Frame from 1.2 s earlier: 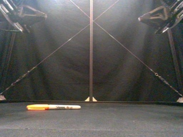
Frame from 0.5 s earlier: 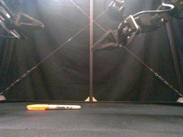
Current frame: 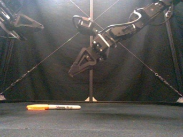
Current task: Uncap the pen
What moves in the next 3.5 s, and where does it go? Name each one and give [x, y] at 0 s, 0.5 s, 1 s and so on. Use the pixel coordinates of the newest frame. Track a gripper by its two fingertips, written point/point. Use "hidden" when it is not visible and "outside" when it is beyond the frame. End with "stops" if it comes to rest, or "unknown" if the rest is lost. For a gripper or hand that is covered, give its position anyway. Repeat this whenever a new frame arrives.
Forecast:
orange-capped marker pen: [53, 107] [53, 107] [54, 107] [56, 107] [63, 74] [62, 63] [60, 53] [59, 42]
robot's left gripper: [40, 24]/[40, 23] [40, 25]/[39, 25] [39, 27]/[39, 27] [39, 27]/[39, 26] [42, 30]/[36, 20] [45, 31]/[38, 17] [52, 42]/[47, 29] [52, 44]/[48, 32]
robot's right gripper: [69, 70]/[70, 72] [64, 96]/[67, 95] [65, 105]/[68, 104] [69, 110]/[71, 109] [72, 73]/[73, 75] [65, 49]/[67, 52] [64, 45]/[65, 48] [66, 42]/[67, 45]

